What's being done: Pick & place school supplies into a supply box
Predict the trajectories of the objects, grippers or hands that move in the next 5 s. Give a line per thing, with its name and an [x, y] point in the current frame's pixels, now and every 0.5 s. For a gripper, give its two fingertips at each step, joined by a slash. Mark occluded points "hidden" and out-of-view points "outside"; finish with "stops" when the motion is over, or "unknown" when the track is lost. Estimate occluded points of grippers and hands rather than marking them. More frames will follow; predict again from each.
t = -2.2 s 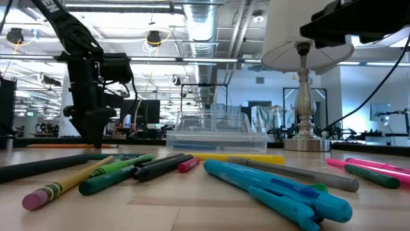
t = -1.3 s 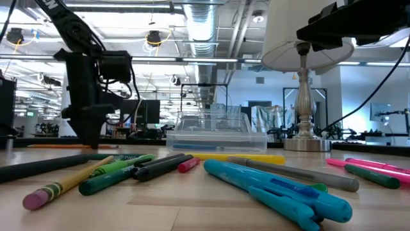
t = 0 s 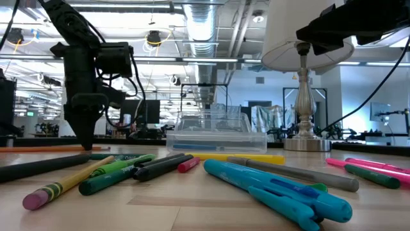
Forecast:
orange pencil: [53, 149] [63, 149] [73, 149] [81, 149] [81, 149] [79, 149] [78, 149] [77, 148] [82, 147] [89, 146] [92, 146]
robot's left gripper: [92, 150]/[92, 150] [116, 146]/[118, 146] [97, 152]/[98, 152] [86, 154]/[87, 154] [83, 155]/[82, 155] [78, 156]/[77, 156] [75, 156]/[74, 157] [74, 149]/[74, 149] [93, 135]/[93, 135] [111, 130]/[111, 132] [110, 132]/[116, 136]
robot's right gripper: [310, 27]/[297, 35] [310, 28]/[298, 36] [311, 29]/[298, 37] [311, 29]/[298, 37] [311, 30]/[298, 37] [311, 30]/[298, 37] [311, 31]/[298, 38] [311, 32]/[298, 39] [311, 33]/[299, 40] [311, 32]/[298, 39] [309, 37]/[297, 43]

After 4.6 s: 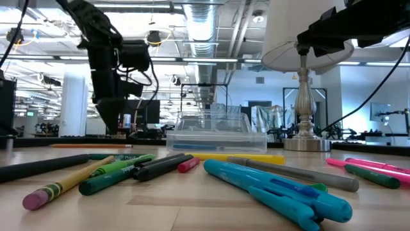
orange pencil: [90, 146] [92, 146] [92, 146] [92, 146] [93, 146] [93, 147] [94, 148] [88, 149] [91, 151] [99, 154] [98, 154]
robot's left gripper: [114, 129]/[116, 132] [106, 138]/[112, 143] [101, 145]/[107, 147] [100, 147]/[106, 146] [105, 148]/[108, 148] [105, 148]/[106, 148] [100, 150]/[99, 150] [98, 153]/[97, 153] [102, 155]/[102, 155] [117, 151]/[116, 151] [110, 153]/[110, 153]
robot's right gripper: [311, 32]/[298, 39] [306, 40]/[294, 46] [300, 51]/[290, 55] [300, 51]/[290, 55] [300, 50]/[290, 55] [300, 50]/[290, 55] [300, 50]/[290, 55] [300, 49]/[290, 54] [286, 68]/[279, 72] [261, 85]/[255, 88] [256, 90]/[250, 94]

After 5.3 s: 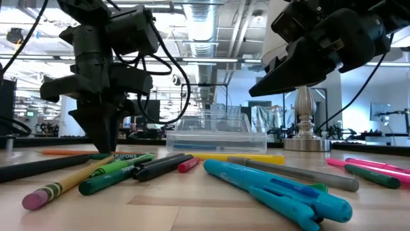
robot's left gripper: [109, 154]/[105, 155] [94, 155]/[89, 156] [83, 161]/[76, 163] [78, 164]/[75, 165] [82, 163]/[82, 163] [95, 155]/[95, 155] [102, 152]/[102, 152] [87, 161]/[87, 161] [91, 163]/[85, 164] [92, 162]/[92, 162] [101, 158]/[101, 158]

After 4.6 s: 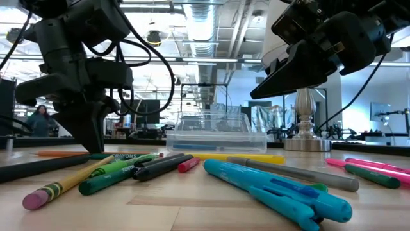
orange pencil: [97, 154] [104, 154] [103, 153] [101, 153] [103, 153] [108, 154] [113, 154] [115, 155] [122, 155] [127, 155] [127, 155]
dark green marker: [110, 180] [110, 180] [110, 180] [110, 180] [110, 180] [110, 180] [110, 180] [110, 180] [116, 179] [121, 178] [123, 178]
black pen: [164, 167] [164, 167] [164, 167] [164, 167] [164, 167] [164, 167] [164, 167] [164, 167] [174, 168] [181, 168] [182, 168]
dark grey pen with black grip: [158, 164] [158, 164] [158, 164] [158, 164] [158, 164] [158, 164] [158, 164] [158, 164] [165, 165] stops
pinkish red crayon: [189, 165] [189, 165] [189, 165] [189, 165] [189, 165] [189, 165] [189, 165] [189, 165] [195, 165] [199, 166] [199, 166]
robot's left gripper: [93, 161]/[93, 162] [102, 157]/[102, 157] [109, 141]/[109, 141] [106, 149]/[104, 150] [96, 163]/[95, 163] [105, 156]/[105, 156] [113, 149]/[113, 149] [117, 145]/[117, 145] [121, 154]/[121, 154] [120, 160]/[119, 160] [119, 161]/[119, 161]
robot's right gripper: [257, 93]/[251, 97] [257, 93]/[251, 97] [257, 93]/[251, 97] [238, 60]/[230, 65] [168, 104]/[168, 106] [166, 117]/[166, 118] [173, 127]/[174, 128] [166, 138]/[168, 138] [159, 165]/[162, 163] [176, 168]/[177, 166] [184, 171]/[184, 170]

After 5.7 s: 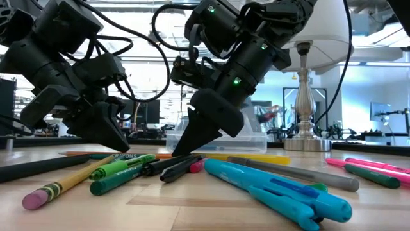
orange pencil: [126, 155] [132, 146] [139, 141] [147, 153] stops
yellow highlighter: [240, 158] [256, 160] [269, 161] stops
robot's left gripper: [127, 151]/[127, 151] [137, 120]/[137, 120] [134, 125]/[134, 125] [130, 123]/[130, 123] [113, 144]/[113, 144] [116, 144]/[116, 144] [114, 151]/[112, 153] stops
robot's right gripper: [180, 167]/[180, 166] [179, 161]/[179, 161] [186, 135]/[186, 135] [196, 121]/[196, 121] [185, 137]/[186, 135] [195, 150]/[196, 148] [192, 149]/[193, 147] [190, 150]/[192, 148] [194, 154]/[195, 153] [190, 153]/[191, 152] [187, 169]/[188, 168]

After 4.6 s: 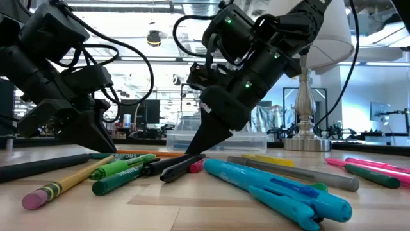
orange pencil: [147, 153] [147, 153] [146, 153] [145, 154] [145, 154] [144, 154] [146, 154] [152, 155] [158, 153] stops
robot's left gripper: [115, 151]/[113, 152] [114, 151]/[112, 153] [117, 149]/[115, 151] [119, 149]/[116, 151] [114, 155]/[112, 157] [116, 154]/[114, 155] [115, 155]/[113, 156] [114, 155]/[112, 156] [115, 155]/[110, 157] [111, 159]/[106, 161] [110, 159]/[105, 161]
robot's right gripper: [188, 160]/[190, 159] [187, 168]/[188, 168] [189, 170]/[189, 170] [190, 171]/[190, 170] [190, 171]/[190, 170] [189, 167]/[189, 167] [189, 154]/[189, 154] [195, 155]/[195, 155] [206, 160]/[205, 157] [211, 152]/[210, 149] [214, 152]/[213, 149]

